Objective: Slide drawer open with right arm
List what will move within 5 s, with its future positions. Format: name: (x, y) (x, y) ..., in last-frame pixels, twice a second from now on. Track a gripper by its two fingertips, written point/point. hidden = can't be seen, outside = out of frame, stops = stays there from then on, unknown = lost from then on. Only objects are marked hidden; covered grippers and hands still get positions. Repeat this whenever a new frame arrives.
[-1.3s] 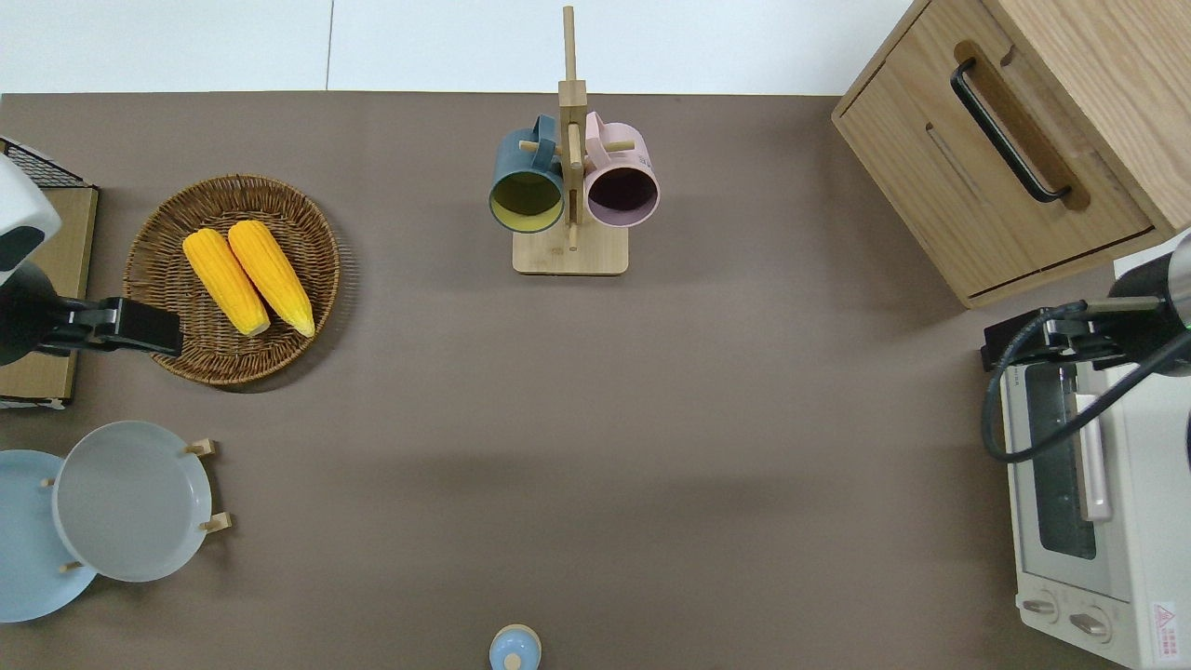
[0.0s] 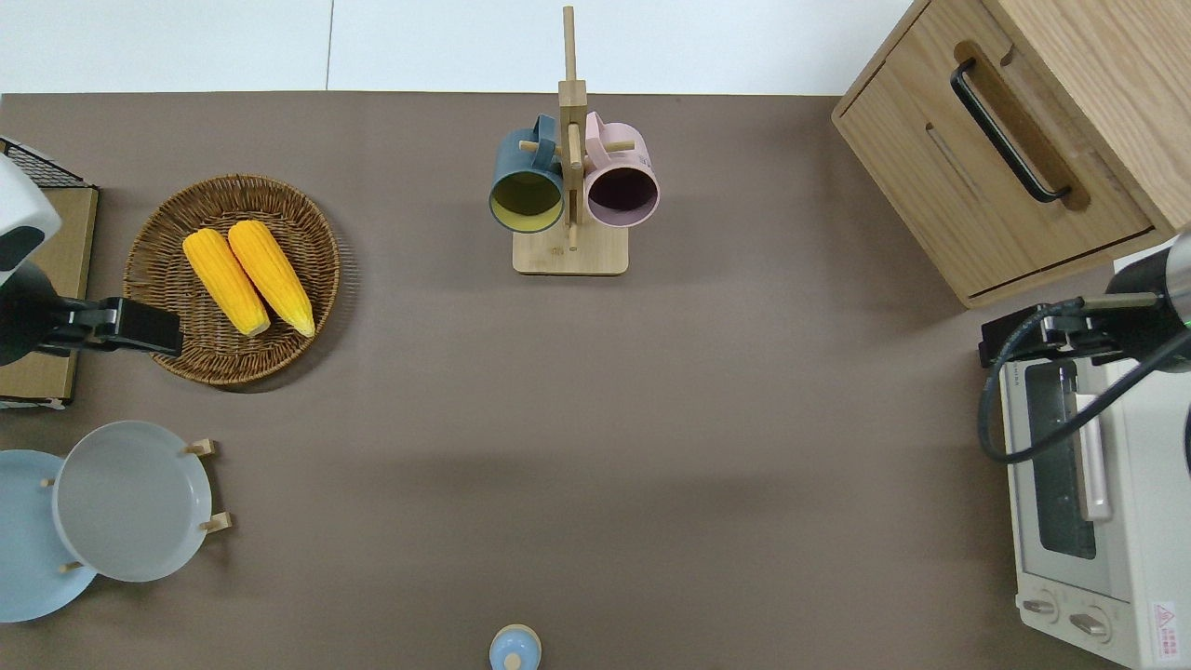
wooden drawer with black handle: (1122, 67) (1122, 67) (1122, 67) (1122, 67) (1122, 67) (1122, 67) (1122, 67) (1122, 67) (1094, 83) (1051, 107) (1006, 133)
right gripper: (983, 329)/(981, 354) (953, 330)/(957, 352) (906, 281)/(914, 305) (939, 217)/(942, 239) (971, 154)/(970, 172) (1001, 107)/(993, 124) (1026, 88)/(1009, 110) (1019, 88)/(1005, 109) (975, 112)/(966, 128) (918, 145)/(912, 157) (862, 178)/(859, 188)

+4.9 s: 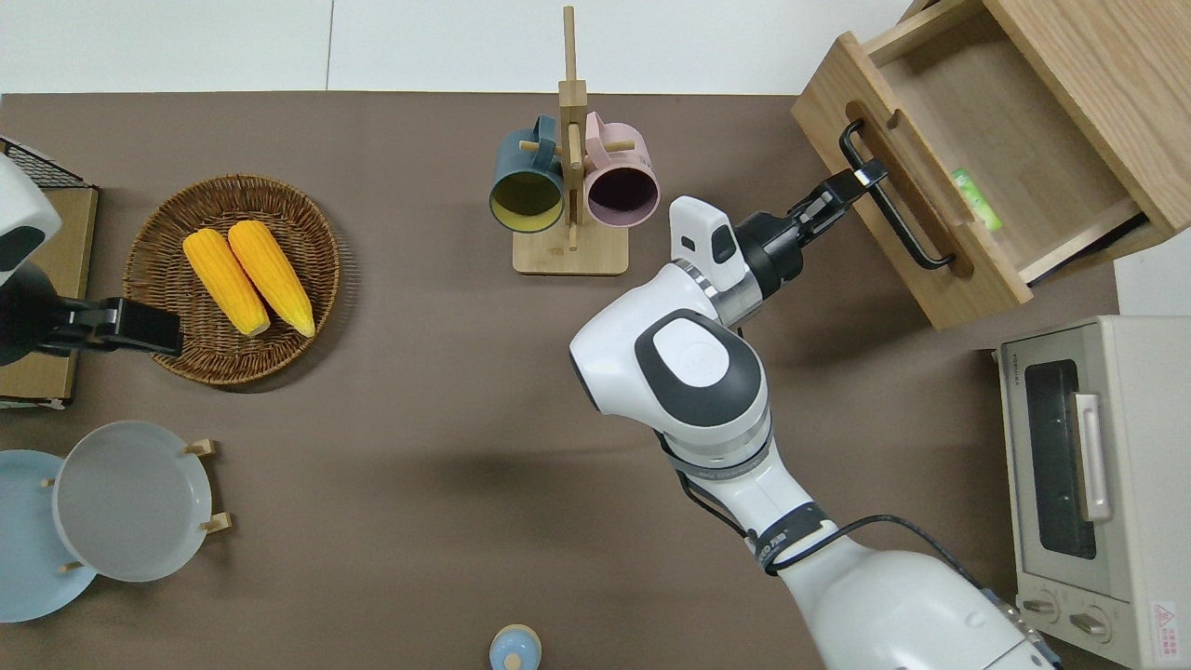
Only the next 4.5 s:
wooden drawer with black handle: (1020, 125) (969, 156) (935, 177) stops
right gripper: (876, 169)/(873, 179) (823, 203)/(819, 212) (787, 224)/(783, 234) (781, 224)/(778, 234) (766, 233)/(762, 245) (742, 252)/(736, 264) (763, 282)/(768, 297) (808, 283)/(811, 309) (758, 282)/(759, 310) (839, 264)/(843, 290)

